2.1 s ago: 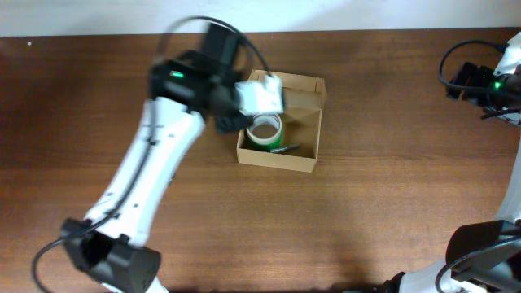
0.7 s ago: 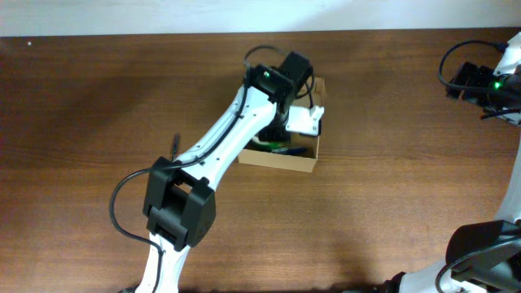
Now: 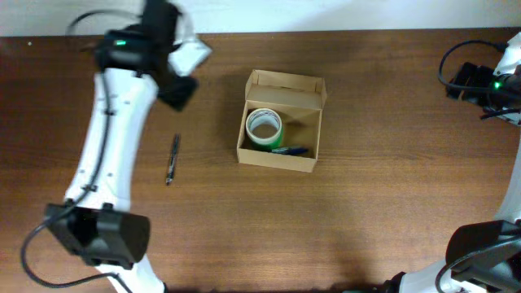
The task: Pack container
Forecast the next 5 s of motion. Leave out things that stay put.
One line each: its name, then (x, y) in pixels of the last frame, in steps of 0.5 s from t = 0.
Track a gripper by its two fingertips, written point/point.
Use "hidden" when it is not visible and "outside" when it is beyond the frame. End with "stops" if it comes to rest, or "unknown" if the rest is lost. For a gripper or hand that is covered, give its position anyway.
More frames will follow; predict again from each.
dark grey pen: (173, 160) (173, 160) (173, 160) (173, 160) hidden hidden hidden (288, 149) stops
robot's left gripper: (165, 87)/(186, 100) (170, 147)/(189, 151) (169, 153)/(189, 155) (179, 157)/(179, 157) (173, 102)/(173, 102) (263, 95)/(263, 95) (289, 136)/(289, 136) (287, 137)/(287, 154) (285, 95)/(290, 124) (139, 41)/(142, 43) (177, 102)/(177, 102)
robot's right gripper: (449, 88)/(491, 105) (449, 88)/(491, 105) (449, 88)/(491, 105) (449, 88)/(491, 105) (449, 88)/(491, 105) (449, 88)/(491, 105) (449, 88)/(491, 105) (449, 88)/(491, 105) (449, 88)/(491, 105) (447, 68)/(465, 76) (382, 107)/(382, 107)

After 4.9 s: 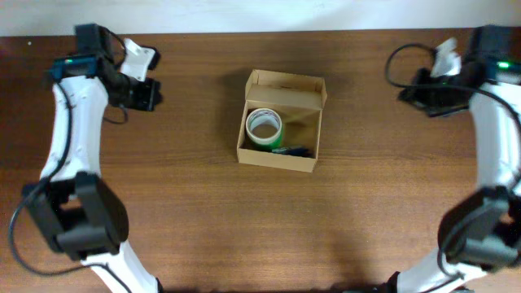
cardboard box with lid: (282, 122) (279, 122) (276, 122) (274, 122) (273, 114) (272, 109) (271, 115) (271, 134) (270, 139) stops
green tape roll: (264, 129) (261, 130) (258, 131) (257, 131) (256, 131) (256, 132) (255, 133) (254, 133) hidden hidden hidden
robot's left gripper: (163, 98)/(163, 98) (197, 97)/(197, 97) (203, 91)/(203, 91) (234, 98)/(234, 98) (241, 80)/(241, 80) (229, 72)/(229, 72) (234, 73)/(234, 73) (234, 75)/(234, 75) (231, 74)/(231, 74) (232, 108)/(232, 108) (236, 135)/(236, 135)
robot's right gripper: (398, 99)/(398, 99) (333, 116)/(333, 116) (311, 113)/(311, 113) (310, 110)/(310, 110) (307, 104)/(307, 104) (304, 97)/(304, 97) (303, 86)/(303, 86) (305, 90)/(305, 90) (312, 106)/(312, 106) (305, 130)/(306, 130) (310, 154)/(310, 154)

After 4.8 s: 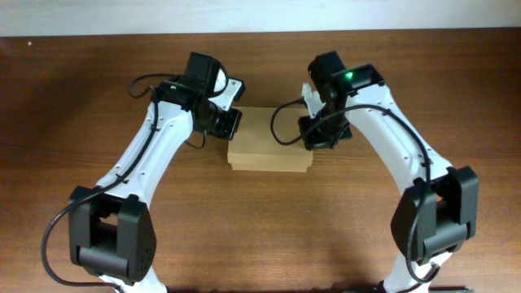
robot's left gripper: (234, 127)/(234, 127) (236, 136)/(236, 136) (177, 65)/(182, 66) (103, 86)/(126, 90) (96, 177)/(150, 178) (99, 179)/(152, 181) (99, 179)/(152, 181) (99, 179)/(152, 181) (99, 179)/(152, 181) (99, 179)/(152, 181) (88, 171)/(145, 170)
robot's right gripper: (310, 148)/(310, 148) (311, 153)/(311, 153) (367, 74)/(367, 74) (464, 126)/(465, 126) (419, 203)/(476, 204) (411, 205)/(469, 206) (419, 190)/(478, 195) (393, 185)/(438, 194) (389, 188)/(431, 197) stops

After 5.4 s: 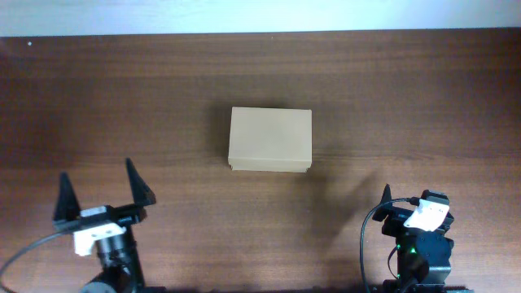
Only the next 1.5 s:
robot's left gripper: (68, 173)/(127, 159) (102, 181)/(151, 172) (108, 189)/(154, 181) (108, 189)/(154, 181)

